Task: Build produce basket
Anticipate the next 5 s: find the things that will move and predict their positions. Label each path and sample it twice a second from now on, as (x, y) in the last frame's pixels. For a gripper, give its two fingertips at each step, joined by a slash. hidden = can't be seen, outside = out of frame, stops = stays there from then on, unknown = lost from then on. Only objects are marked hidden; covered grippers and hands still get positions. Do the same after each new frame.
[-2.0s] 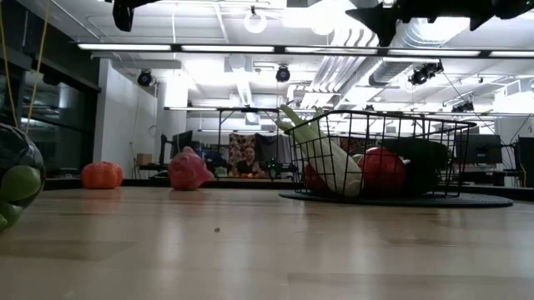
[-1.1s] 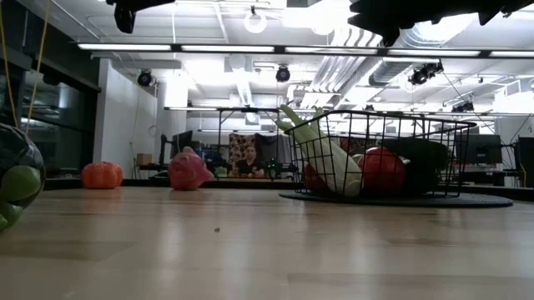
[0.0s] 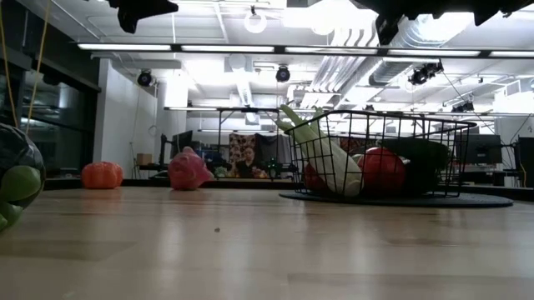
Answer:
robot's left gripper: (179, 8)/outside (177, 20)/outside (171, 26)/(182, 6) (171, 24)/(182, 4) (172, 24)/(182, 5) (172, 25)/(182, 7) (171, 28)/(181, 10) (171, 28)/(181, 10) (154, 50)/(175, 35) (105, 119)/(133, 129) (89, 149)/(127, 160)

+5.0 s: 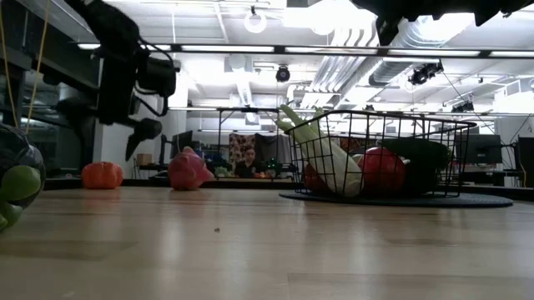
small orange pumpkin: (102, 175) (110, 175) (111, 175) (116, 172) (128, 158) (153, 128) (178, 56) (194, 2) (212, 1) (268, 20) (328, 62)
robot's left gripper: (89, 149)/(127, 160) (86, 171)/(127, 172) (90, 180)/(130, 179) (100, 187)/(128, 186) (104, 179)/(128, 179) (141, 145)/(162, 141) (175, 80)/(189, 63) (202, 16)/outside (217, 7)/outside (264, 31)/(274, 17) (324, 81)/(341, 75)

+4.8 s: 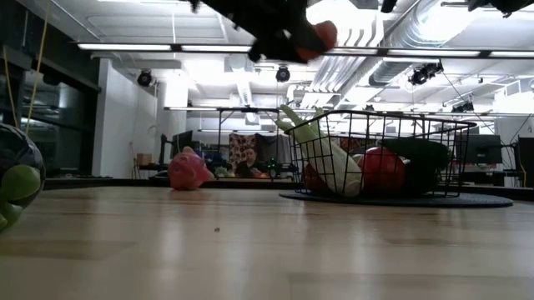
small orange pumpkin: (316, 40) (345, 95) (351, 105) (351, 120) (351, 135) (350, 144) stops
robot's left gripper: (307, 59)/(322, 50) (335, 109)/(352, 106) (340, 120)/(358, 119) (337, 119)/(361, 117) (307, 52)/(326, 41) outside outside outside outside outside outside

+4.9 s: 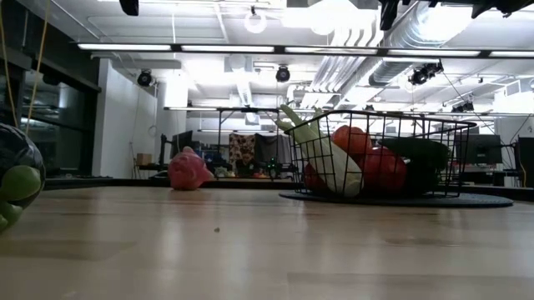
oblong orange papaya: hidden hidden hidden hidden hidden hidden hidden hidden hidden (479, 12) (315, 8)
robot's right gripper: outside outside outside outside/(481, 4) outside outside outside outside outside outside/(433, 6) outside

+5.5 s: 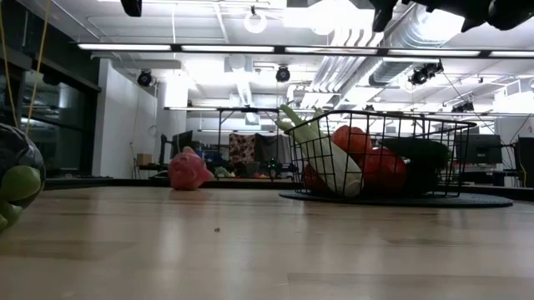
oblong orange papaya: hidden (332, 1) (355, 43) (386, 102) (392, 117) (389, 132) (386, 138) stops
robot's right gripper: outside outside (356, 46)/(362, 61) (379, 92)/(379, 94) (388, 109)/(384, 109) (390, 114)/(384, 113) (381, 80)/(383, 87) outside/(356, 37) outside/(354, 27) outside/(354, 24) outside/(354, 14)

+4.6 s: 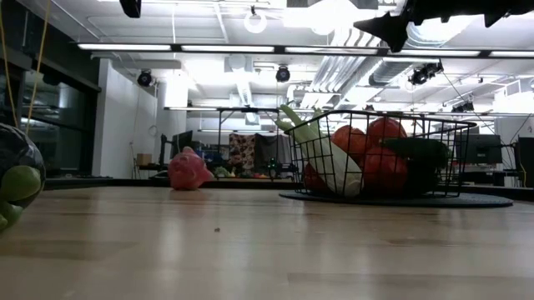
dark eggplant with green stem: (12, 175) (12, 175) (12, 175) (12, 175) (12, 175) (12, 175) (14, 176) (18, 177) (29, 160) (80, 72) (143, 28)
robot's left gripper: outside outside outside outside outside (87, 41)/outside (65, 154)/outside (74, 179)/outside (55, 193)/outside (100, 118)/(41, 108) outside
robot's right gripper: outside/(354, 24) outside/(355, 11) (359, 3)/(359, 4) outside (359, 0)/(359, 0) (360, 14)/(360, 14) (362, 24)/(362, 24) (363, 28)/(363, 28) (363, 31)/(363, 31) (363, 28)/(363, 28) (356, 18)/(356, 18)

